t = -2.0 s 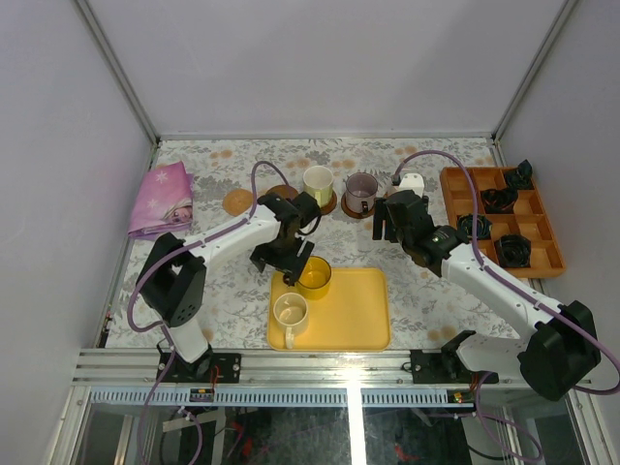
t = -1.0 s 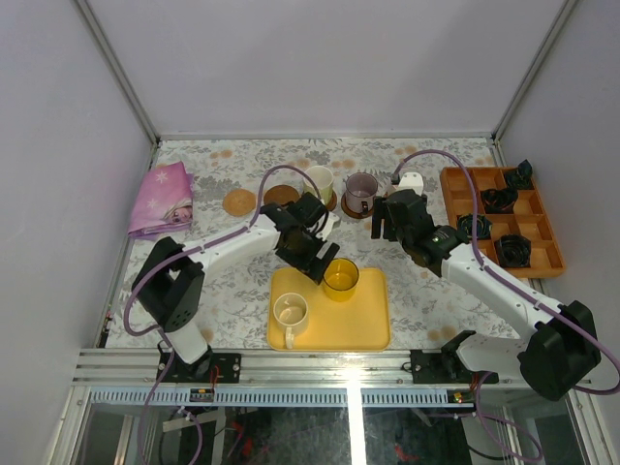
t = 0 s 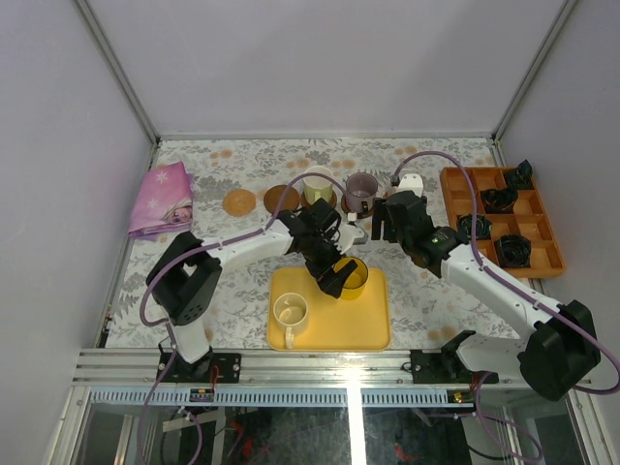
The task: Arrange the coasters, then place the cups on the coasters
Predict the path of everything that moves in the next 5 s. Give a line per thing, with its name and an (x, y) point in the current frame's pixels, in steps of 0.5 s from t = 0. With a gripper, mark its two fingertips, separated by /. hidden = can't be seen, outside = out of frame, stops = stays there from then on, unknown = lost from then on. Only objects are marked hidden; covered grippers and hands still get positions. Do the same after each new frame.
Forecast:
yellow glass mug: (350, 278) (349, 278) (351, 277) (355, 274) (356, 277) (356, 277) (356, 277) (357, 275) (356, 270) (340, 252) (309, 233)
robot's left gripper: (326, 273)/(339, 295) (327, 277)/(338, 295) (326, 276)/(336, 292) (329, 282)/(332, 286) (326, 282)/(333, 291) (326, 272)/(336, 287) (329, 271)/(338, 286) (335, 277)/(338, 283) (336, 279)/(337, 282) (324, 256)/(326, 259) (291, 244)/(294, 246)
robot's right gripper: (376, 224)/(404, 222) (375, 226)/(402, 224) (374, 228)/(401, 226) (373, 229)/(400, 227) (373, 230)/(399, 227) (371, 232)/(397, 230) stops

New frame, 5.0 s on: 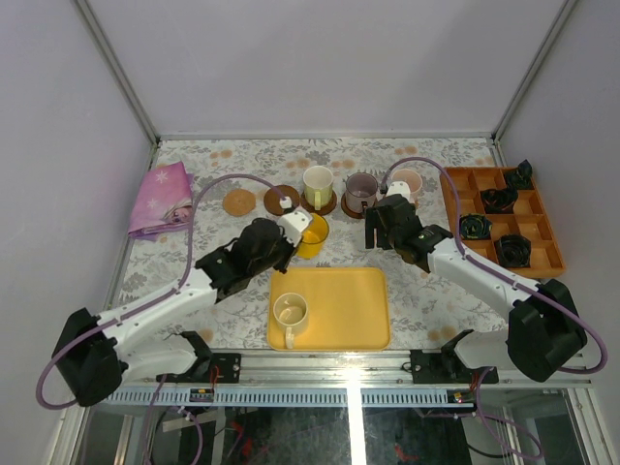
yellow glass mug: (311, 235) (269, 195) (267, 189) (283, 185) (281, 186) stops
robot's left gripper: (294, 247)/(298, 249) (261, 213)/(265, 214) (262, 203)/(266, 203) (276, 197)/(280, 198) (275, 198)/(278, 198) (271, 203)/(275, 203) (270, 200)/(278, 200) (271, 200)/(280, 201) (258, 202)/(283, 202) (245, 227)/(280, 227) (263, 283)/(297, 284)
robot's right gripper: (370, 235)/(396, 233) (371, 235)/(397, 232) (379, 216)/(406, 214) (382, 214)/(410, 213) (383, 215)/(410, 213) (382, 216)/(409, 214) (381, 217)/(409, 215) (380, 218)/(408, 216) (378, 219)/(405, 216) stops

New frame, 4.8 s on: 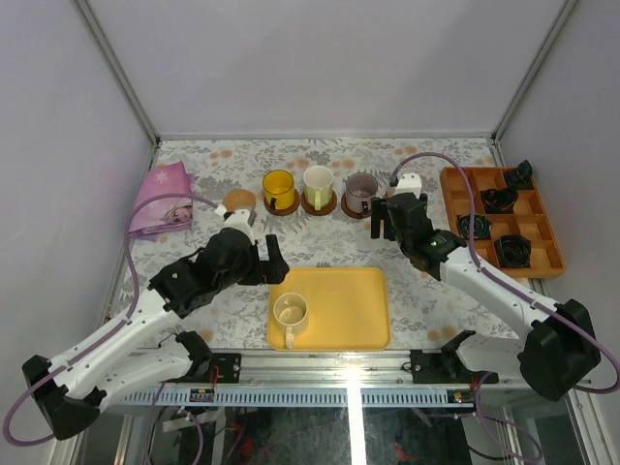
cream ceramic mug: (291, 316) (291, 316) (291, 316) hidden (292, 307) (273, 280) (251, 248) (237, 221) (239, 203) (241, 189) (240, 190)
robot's left gripper: (255, 267)/(288, 267) (273, 313)/(307, 316) (272, 330)/(308, 333) (273, 326)/(303, 329) (285, 324)/(296, 326) (287, 320)/(290, 320) (271, 275)/(274, 275) (236, 242)/(238, 242) (232, 215)/(235, 214) (238, 201)/(241, 201) (234, 200)/(237, 199)
robot's right gripper: (377, 220)/(406, 218) (374, 221)/(404, 219) (375, 223)/(405, 221) (375, 223)/(405, 220) (373, 225)/(403, 222) (373, 225)/(401, 223) (380, 238)/(386, 237) (377, 243)/(377, 243) stops

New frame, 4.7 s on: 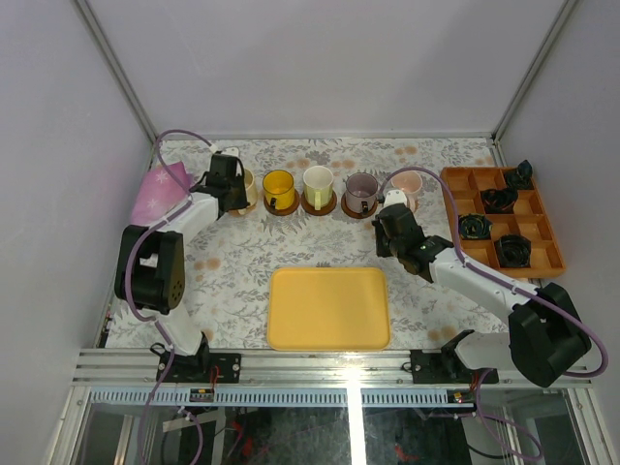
robot's left gripper: (238, 201)/(241, 200) (231, 200)/(234, 200) (232, 204)/(235, 203) (229, 205)/(238, 204) (221, 204)/(242, 201) (213, 198)/(244, 193) (214, 181)/(245, 177) (215, 185)/(245, 181) (216, 189)/(246, 185) stops

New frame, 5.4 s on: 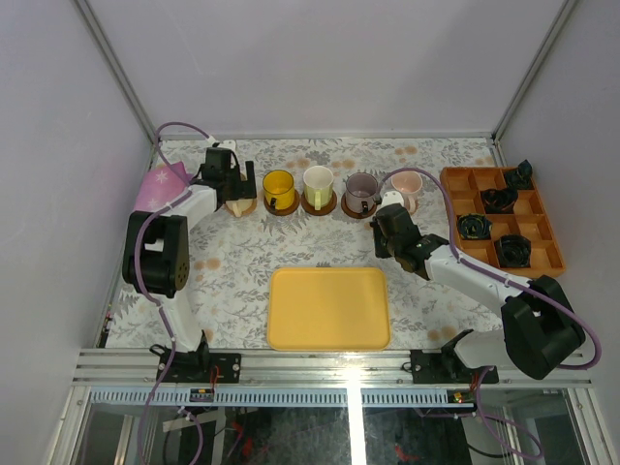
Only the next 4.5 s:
robot's left gripper: (221, 193)/(251, 190) (218, 194)/(248, 192) (210, 199)/(242, 195) (205, 216)/(237, 209) (208, 218)/(239, 210) (204, 218)/(235, 209) (204, 220)/(235, 210) (184, 220)/(217, 205) (169, 226)/(202, 207) (156, 237)/(188, 215)
robot's right gripper: (378, 243)/(380, 242) (378, 244)/(380, 243) (377, 244)/(380, 243) (376, 244)/(378, 244) (376, 244)/(378, 244) (376, 244)/(378, 244) (376, 243)/(379, 243) (396, 214)/(432, 215) (443, 203)/(482, 216) (446, 203)/(485, 216)

